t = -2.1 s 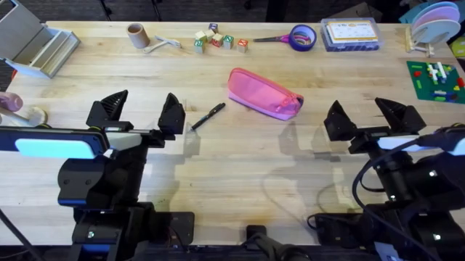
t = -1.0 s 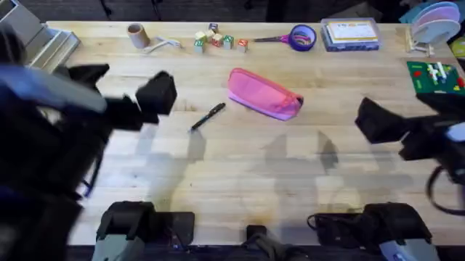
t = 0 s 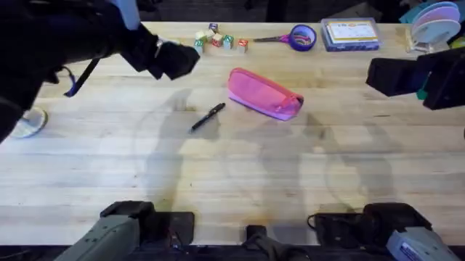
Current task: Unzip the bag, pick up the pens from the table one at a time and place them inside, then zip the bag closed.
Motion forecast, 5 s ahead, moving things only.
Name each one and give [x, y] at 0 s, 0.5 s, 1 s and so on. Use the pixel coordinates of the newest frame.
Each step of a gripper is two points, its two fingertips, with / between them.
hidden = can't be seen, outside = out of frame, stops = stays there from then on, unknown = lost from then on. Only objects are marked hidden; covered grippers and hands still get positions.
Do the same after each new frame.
robot's left gripper: [159, 7]/[194, 44] [194, 22]/[207, 66] [203, 20]/[214, 63] [222, 32]/[228, 70] [238, 51]/[241, 84] [240, 60]/[243, 89] [245, 64]/[247, 92] [246, 77]/[246, 77] stops
robot's right gripper: [376, 60]/[432, 52] [371, 61]/[425, 53] [371, 61]/[425, 53] [371, 61]/[425, 53] [371, 61]/[425, 53] [371, 61]/[425, 53] [371, 61]/[425, 53] [371, 63]/[424, 55] [343, 73]/[380, 74] [337, 70]/[365, 91] [291, 94]/[326, 106]

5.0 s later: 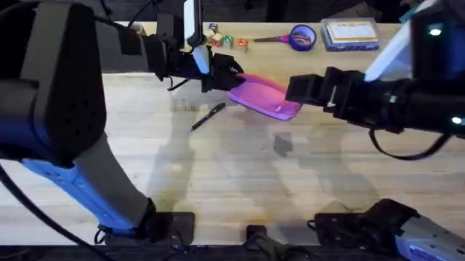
robot's right gripper: [291, 94]/[326, 106] [288, 95]/[322, 113] [277, 88]/[309, 107] [272, 93]/[301, 110] [280, 96]/[296, 107] [288, 98]/[293, 101] [290, 101]/[290, 101] [294, 96]/[294, 96] [297, 89]/[297, 89] [296, 89]/[296, 89] [274, 84]/[274, 84]

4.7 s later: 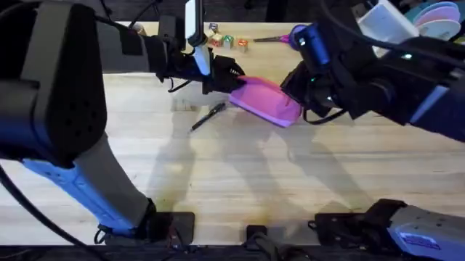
robot's left gripper: [247, 79]/[247, 79] [247, 79]/[247, 79] [245, 78]/[245, 78] [243, 77]/[243, 77] [244, 78]/[244, 78] [244, 78]/[244, 78] [245, 65]/[248, 93] [238, 68]/[242, 94] [203, 51]/[214, 85] [197, 50]/[209, 83] [197, 50]/[209, 83]
robot's right gripper: [292, 91]/[292, 91] [262, 82]/[262, 82] [236, 73]/[236, 73] [229, 73]/[229, 73] [214, 57]/[239, 71] [243, 59]/[270, 71] [261, 65]/[292, 72] [265, 62]/[299, 61] [273, 65]/[301, 50] [284, 62]/[284, 62] [273, 88]/[273, 88]

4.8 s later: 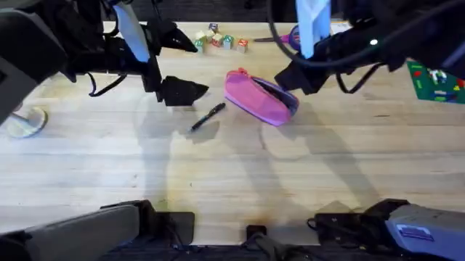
robot's left gripper: [197, 50]/[209, 83] [197, 50]/[209, 83] [197, 50]/[209, 83] [197, 50]/[209, 83] [197, 50]/[209, 83] [189, 48]/[203, 85] [184, 65]/[200, 103] [189, 75]/[209, 109] [181, 80]/[205, 108] [188, 88]/[214, 111] [191, 94]/[217, 114]
robot's right gripper: [277, 78]/[277, 78] [269, 91]/[269, 91] [263, 88]/[263, 88] [263, 88]/[264, 87] [254, 100]/[273, 80] [256, 75]/[281, 54] [271, 47]/[307, 25] [293, 42]/[335, 24] [296, 41]/[339, 24] stops

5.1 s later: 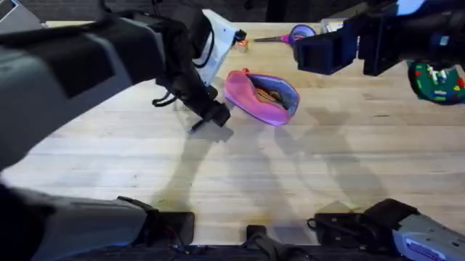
black pen: [208, 117] [208, 117] [208, 117] [208, 117] [209, 119] [211, 104] [240, 62] [278, 57] [294, 78] [289, 93] [274, 96]
robot's left gripper: [192, 99]/[217, 117] [198, 99]/[222, 115] [199, 104]/[222, 121] [203, 112]/[220, 124] [212, 117]/[212, 117] [213, 102]/[213, 102] [242, 60]/[242, 60] [277, 58]/[277, 58] [303, 81]/[303, 81] [293, 93]/[293, 93] [276, 88]/[276, 88]
robot's right gripper: [296, 44]/[339, 27] [296, 44]/[338, 27] [296, 44]/[339, 27] [296, 44]/[339, 27] [296, 44]/[339, 27] [296, 44]/[338, 27] [305, 39]/[349, 21] [338, 41]/[388, 18] stops

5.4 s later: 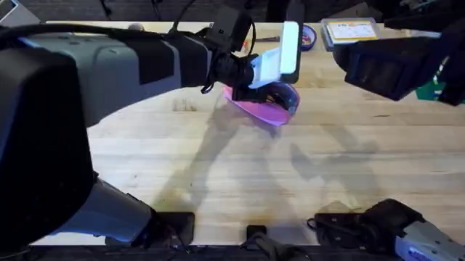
robot's left gripper: [271, 91]/[271, 91] [271, 78]/[268, 104] [272, 74]/[267, 106] [261, 33]/[268, 74] [242, 28]/[256, 72] [231, 21]/[247, 68] [231, 23]/[247, 69] [230, 23]/[246, 69] [211, 45]/[222, 89] [202, 39]/[207, 80] [218, 46]/[221, 80]
robot's right gripper: [338, 41]/[388, 18] [340, 40]/[392, 17] [340, 39]/[392, 17] [339, 46]/[390, 24] [329, 40]/[378, 23] outside [308, 3]/[353, 5] [308, 18]/[352, 19] [302, 28]/[346, 26] [288, 39]/[331, 34] [288, 40]/[331, 37]

